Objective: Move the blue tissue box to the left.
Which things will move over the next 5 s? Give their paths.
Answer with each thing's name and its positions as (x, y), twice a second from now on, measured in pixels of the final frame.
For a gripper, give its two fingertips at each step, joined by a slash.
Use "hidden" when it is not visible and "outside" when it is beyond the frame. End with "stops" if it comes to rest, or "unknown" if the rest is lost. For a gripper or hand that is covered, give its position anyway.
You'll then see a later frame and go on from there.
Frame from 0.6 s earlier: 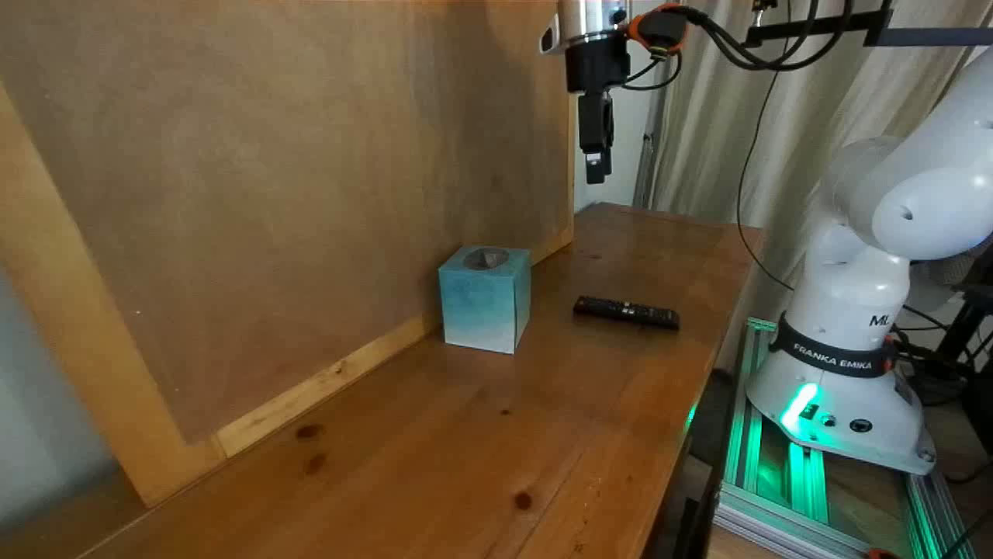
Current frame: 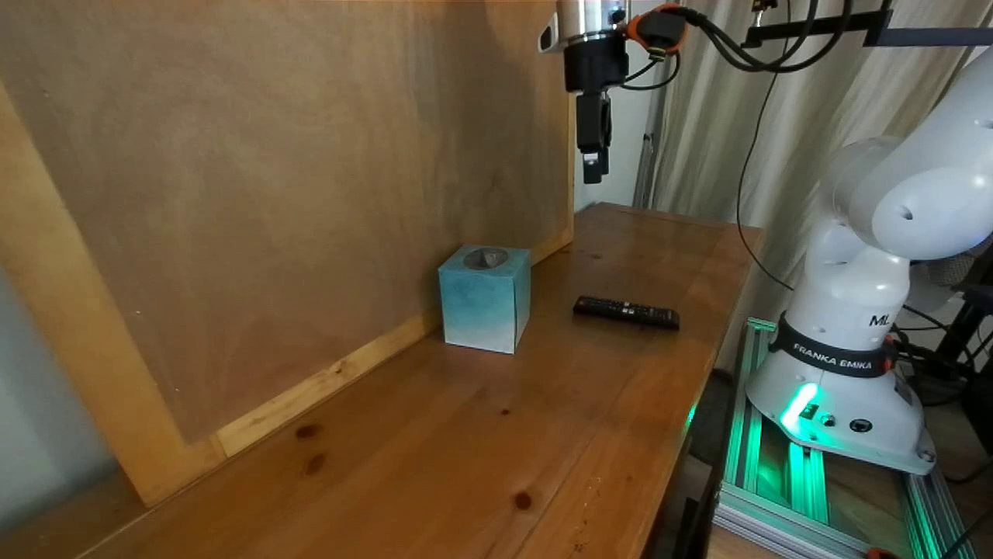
blue tissue box: (486, 298) (486, 298) (486, 298) (486, 298) (486, 298) (486, 298) (486, 298) (486, 300) (487, 308) (489, 321) (491, 334)
gripper: (601, 174)/(592, 183) (550, 179)/(539, 192) (540, 200)/(522, 215) (537, 198)/(519, 214) (528, 206)/(506, 220) (523, 226)/(501, 241) (514, 246)/(491, 260) (507, 264)/(492, 273) (500, 275)/(498, 276) (509, 287)/(508, 289) (503, 291)/(502, 293)

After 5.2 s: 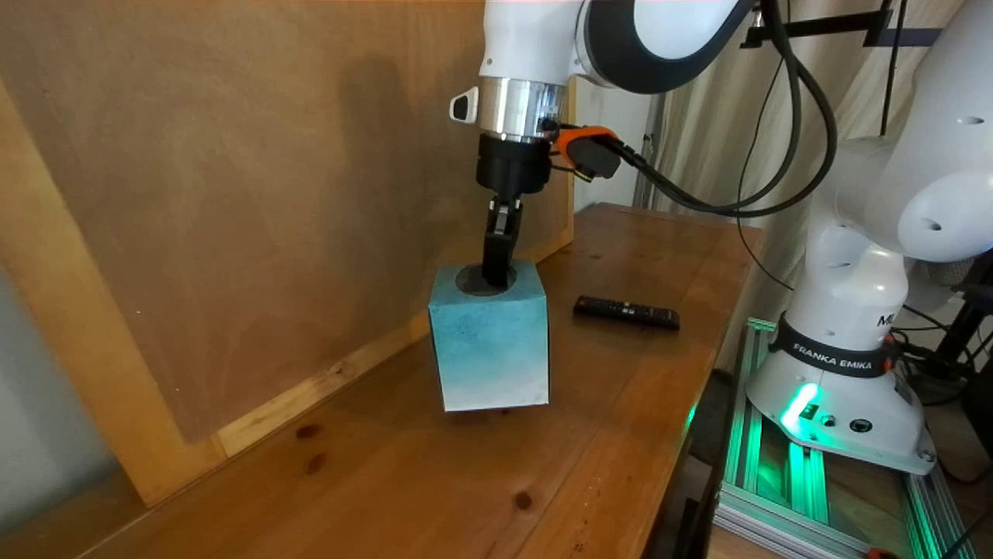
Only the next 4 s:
blue tissue box: (490, 337) (487, 342) (479, 351) (439, 384) (400, 417) (369, 440) (361, 443) stops
gripper: (495, 287)/(495, 289) (493, 287)/(493, 289) (480, 299)/(480, 301) (428, 329)/(428, 332) (382, 356)/(382, 358) (360, 376)/(360, 379) (339, 361)/(343, 381) (337, 311)/(341, 356) (412, 228)/(394, 271)

